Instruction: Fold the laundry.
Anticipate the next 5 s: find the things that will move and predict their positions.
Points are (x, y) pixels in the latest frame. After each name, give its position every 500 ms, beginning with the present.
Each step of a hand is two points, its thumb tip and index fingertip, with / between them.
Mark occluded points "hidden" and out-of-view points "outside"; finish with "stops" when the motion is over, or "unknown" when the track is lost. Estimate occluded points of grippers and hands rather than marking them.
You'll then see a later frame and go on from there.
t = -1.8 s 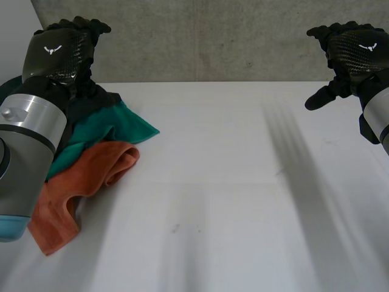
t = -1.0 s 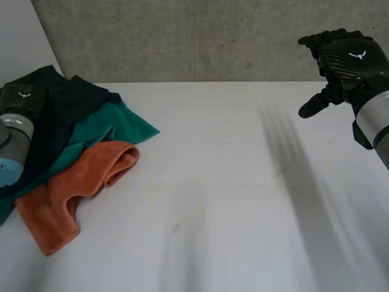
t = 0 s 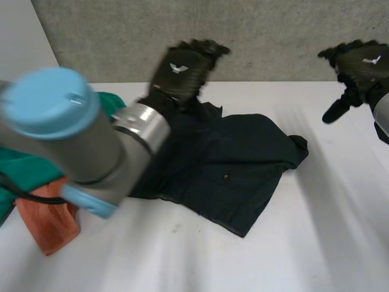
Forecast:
dark navy shorts: (205, 162) (205, 162) (226, 148) (248, 135) (251, 130) (253, 124) (250, 123) (244, 105) (220, 113) (225, 165) (228, 176)
left robot hand: (205, 119)/(229, 51) (111, 182)/(129, 139) (160, 188)/(178, 149) (210, 193)/(226, 159) (189, 182)/(205, 140) (168, 171)/(183, 120) (162, 165)/(178, 111) (127, 60)/(136, 32) outside (150, 54)/(152, 0) (157, 205)/(171, 153)
right robot hand: (325, 120)/(318, 55) (253, 231)/(230, 176) (289, 165)/(276, 127) (325, 99)/(322, 78) (307, 116)/(302, 93) (289, 133)/(281, 108) (280, 135)/(266, 106) (334, 62)/(324, 39) outside (289, 74)/(288, 10) (314, 194)/(294, 146)

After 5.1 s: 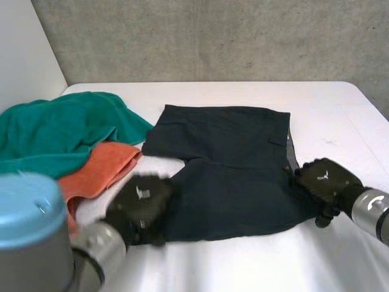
dark navy shorts: (228, 176) (227, 170) (230, 156) (241, 144) (239, 165) (242, 167) (247, 169) (243, 173) (236, 182) (234, 183) (233, 184)
left robot hand: (159, 243)/(176, 192) (154, 230)/(170, 193) (147, 195)/(162, 172) (151, 124)/(164, 103) (173, 121)/(187, 86) (179, 129)/(198, 76) (177, 145)/(197, 91) (190, 148)/(207, 88) (212, 178)/(227, 133) (226, 187)/(258, 137) (242, 181)/(292, 116)
right robot hand: (320, 224)/(296, 179) (321, 211)/(300, 179) (334, 180)/(316, 160) (360, 127)/(345, 109) (334, 148)/(320, 118) (327, 171)/(314, 133) (293, 182)/(284, 159) (251, 164)/(239, 126) (279, 175)/(261, 124) (280, 205)/(263, 158) (276, 214)/(264, 166)

